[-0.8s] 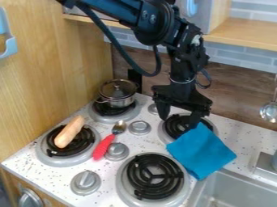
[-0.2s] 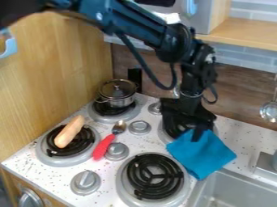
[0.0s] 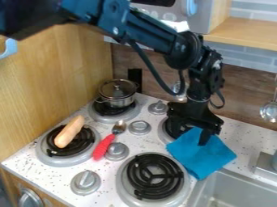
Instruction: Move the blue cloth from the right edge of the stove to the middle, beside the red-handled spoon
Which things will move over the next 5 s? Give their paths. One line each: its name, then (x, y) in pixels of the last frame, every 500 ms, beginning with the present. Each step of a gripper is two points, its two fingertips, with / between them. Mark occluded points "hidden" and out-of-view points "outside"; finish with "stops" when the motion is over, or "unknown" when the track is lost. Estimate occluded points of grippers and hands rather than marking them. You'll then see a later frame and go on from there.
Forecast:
blue cloth: (201, 151) (201, 151) (199, 154) (197, 156) (198, 163) (200, 172) (202, 187) (191, 203) (170, 196) (148, 184) (126, 171)
black robot gripper: (175, 135)/(201, 145) (184, 143)/(210, 153) (187, 155)/(206, 163) (191, 164)/(200, 167) (192, 171)/(200, 173) (194, 178)/(201, 181) (192, 194)/(199, 197) (182, 205)/(189, 205) (163, 197)/(171, 198) (144, 185)/(152, 186) (126, 172)/(133, 175)

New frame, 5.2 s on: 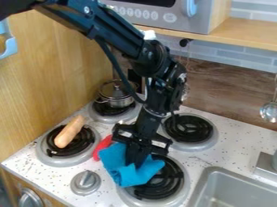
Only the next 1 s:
blue cloth: (131, 165) (131, 143) (120, 137)
black robot gripper: (130, 166)/(138, 169) (131, 144)/(138, 146) (121, 139)/(129, 141)

